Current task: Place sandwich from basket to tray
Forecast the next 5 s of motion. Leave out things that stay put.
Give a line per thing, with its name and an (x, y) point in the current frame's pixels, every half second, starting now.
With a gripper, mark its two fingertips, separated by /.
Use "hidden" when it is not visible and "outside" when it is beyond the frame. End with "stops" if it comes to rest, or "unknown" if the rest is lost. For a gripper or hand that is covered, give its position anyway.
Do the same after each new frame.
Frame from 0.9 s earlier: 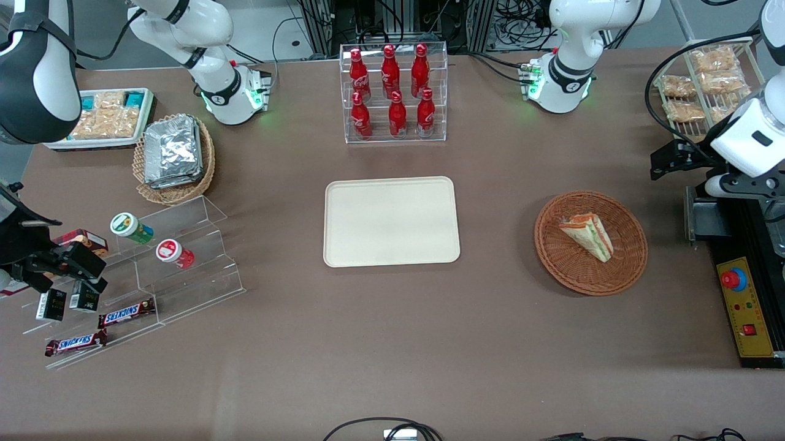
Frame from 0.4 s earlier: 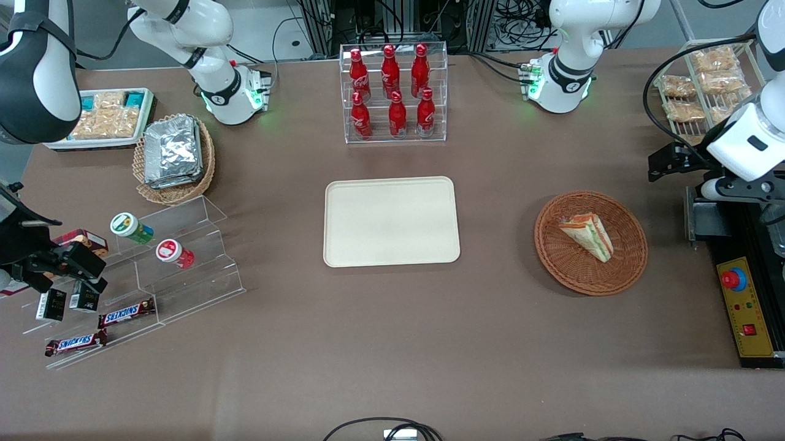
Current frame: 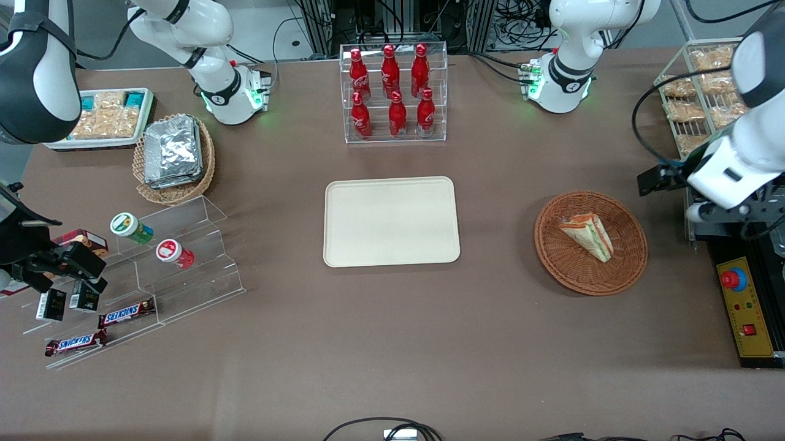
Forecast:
wrapped triangular sandwich: (589, 235) (589, 235) (589, 235) (589, 235) (589, 235) (589, 235) (589, 235) (592, 234) (596, 233) (585, 230) (528, 225)
gripper: (643, 192)/(691, 190) (613, 219)/(653, 210) (595, 229)/(627, 213) (582, 231)/(610, 213) (578, 233)/(603, 214) (573, 238)/(596, 219) (577, 235)/(591, 222) (582, 231)/(590, 225) (599, 223)/(605, 220) (578, 219)/(585, 217) (523, 209)/(531, 209)

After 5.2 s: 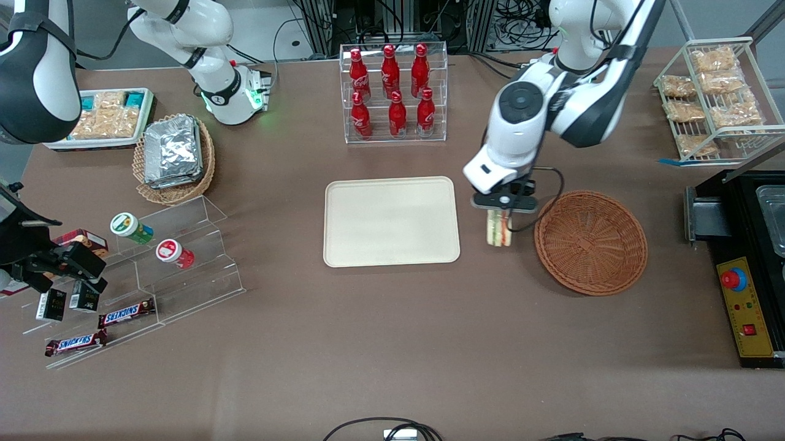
wrapped triangular sandwich: (499, 223) (457, 221) (426, 218) stops
gripper: (498, 203)/(505, 203) (451, 203)/(458, 204) (422, 204)/(428, 205) (423, 205)/(430, 205) (417, 204)/(435, 205) (405, 212)/(437, 211) (430, 243)/(464, 234) (497, 266)/(531, 248) (529, 265)/(565, 244) (593, 247)/(636, 228) (642, 206)/(691, 195)

